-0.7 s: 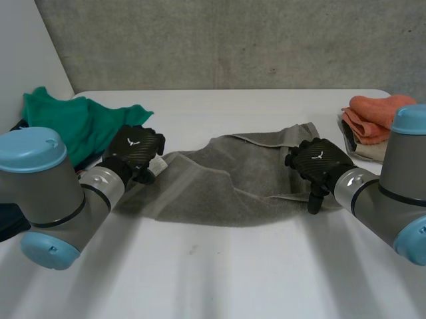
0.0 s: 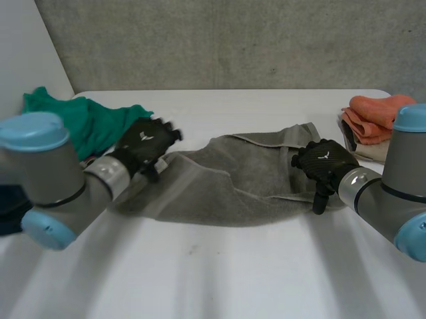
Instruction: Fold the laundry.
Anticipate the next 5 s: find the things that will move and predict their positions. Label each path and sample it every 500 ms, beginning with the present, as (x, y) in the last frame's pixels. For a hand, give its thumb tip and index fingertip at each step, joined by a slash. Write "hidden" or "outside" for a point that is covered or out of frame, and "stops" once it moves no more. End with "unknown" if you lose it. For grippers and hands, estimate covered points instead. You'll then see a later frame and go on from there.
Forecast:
gray towel: (233, 179) (231, 177) (230, 174) (226, 172) (223, 171) (222, 166) (231, 147) (230, 158) (230, 159) (233, 171) (239, 190)
left black-gloved robot hand: (156, 180)/(180, 138) (169, 178)/(194, 144) (183, 175)/(208, 150) (178, 167)/(200, 144) (174, 158)/(191, 138) (169, 156)/(183, 137) (164, 178)/(176, 160) (152, 182)/(170, 148) (163, 175)/(189, 146) (153, 199)/(176, 182) (113, 229)/(128, 216)
right black-gloved robot hand: (317, 212)/(294, 165) (321, 215)/(297, 168) (325, 217)/(300, 171) (324, 195)/(305, 162) (324, 174)/(311, 152) (325, 157)/(316, 146) (330, 160)/(323, 149) (333, 190)/(326, 180) (336, 195)/(329, 185) (348, 215)/(339, 207) (370, 244)/(358, 238)

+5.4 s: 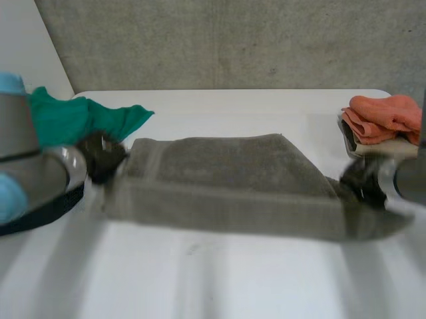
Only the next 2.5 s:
gray towel: (243, 186) (234, 123) (236, 147) (243, 152) (243, 162) (243, 217)
left black-gloved robot hand: (110, 178)/(120, 167) (97, 93)/(103, 83) (108, 164)/(112, 153) (104, 159)/(109, 148) (100, 180)/(106, 169) (82, 281)/(94, 269)
right black-gloved robot hand: (362, 200)/(349, 189) (361, 114)/(354, 105) (341, 192)/(333, 182) (347, 213)/(334, 189) (357, 212)/(347, 193) (410, 268)/(393, 255)

